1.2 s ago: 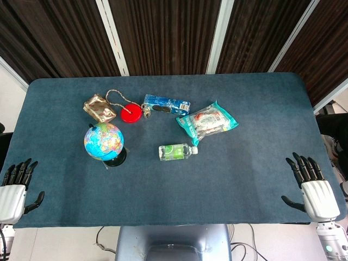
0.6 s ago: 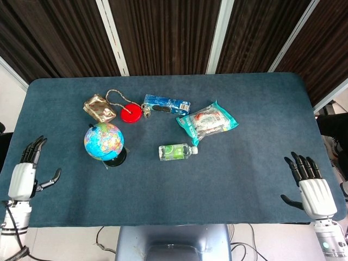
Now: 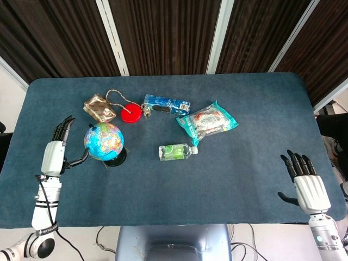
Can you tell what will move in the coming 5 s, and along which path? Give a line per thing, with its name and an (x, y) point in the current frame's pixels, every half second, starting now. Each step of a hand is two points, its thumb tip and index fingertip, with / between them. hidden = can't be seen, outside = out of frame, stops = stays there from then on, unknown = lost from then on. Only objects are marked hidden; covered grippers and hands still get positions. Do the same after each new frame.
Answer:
left hand: (88, 148)/(75, 119) (101, 148)/(89, 119) (103, 148)/(91, 119) (98, 147)/(86, 120) (93, 148)/(81, 121) (89, 147)/(76, 120) (92, 148)/(78, 119) (99, 148)/(86, 118) (111, 147)/(101, 118) (106, 149)/(95, 120) (103, 149)/(92, 120)

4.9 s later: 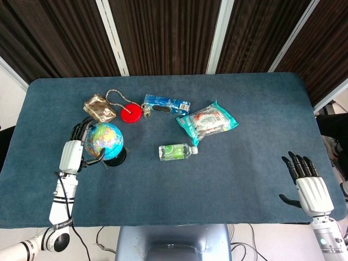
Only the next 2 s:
left hand: (104, 149)/(94, 120) (99, 149)/(87, 120) (92, 148)/(78, 121) (87, 148)/(74, 121) (82, 149)/(68, 122)

